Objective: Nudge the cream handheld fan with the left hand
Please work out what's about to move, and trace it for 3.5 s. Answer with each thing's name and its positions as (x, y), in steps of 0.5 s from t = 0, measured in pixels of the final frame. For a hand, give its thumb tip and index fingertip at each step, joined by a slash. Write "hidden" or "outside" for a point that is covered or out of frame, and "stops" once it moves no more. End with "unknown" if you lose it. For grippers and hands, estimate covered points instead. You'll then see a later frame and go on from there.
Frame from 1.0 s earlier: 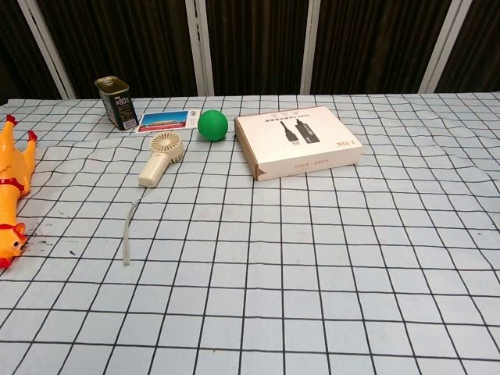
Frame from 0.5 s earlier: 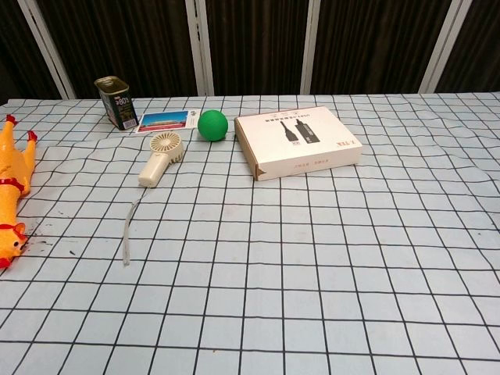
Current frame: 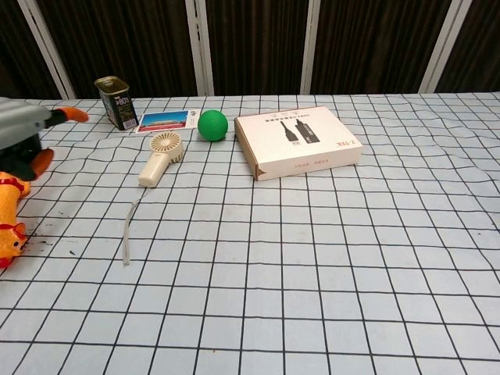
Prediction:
left robot hand: (50, 152)/(87, 119) (121, 158)/(145, 138) (134, 166)/(153, 148) (137, 169)/(156, 152) (137, 172)/(157, 155) (134, 173)/(153, 155) (144, 157)/(169, 119) (41, 177)/(63, 86)

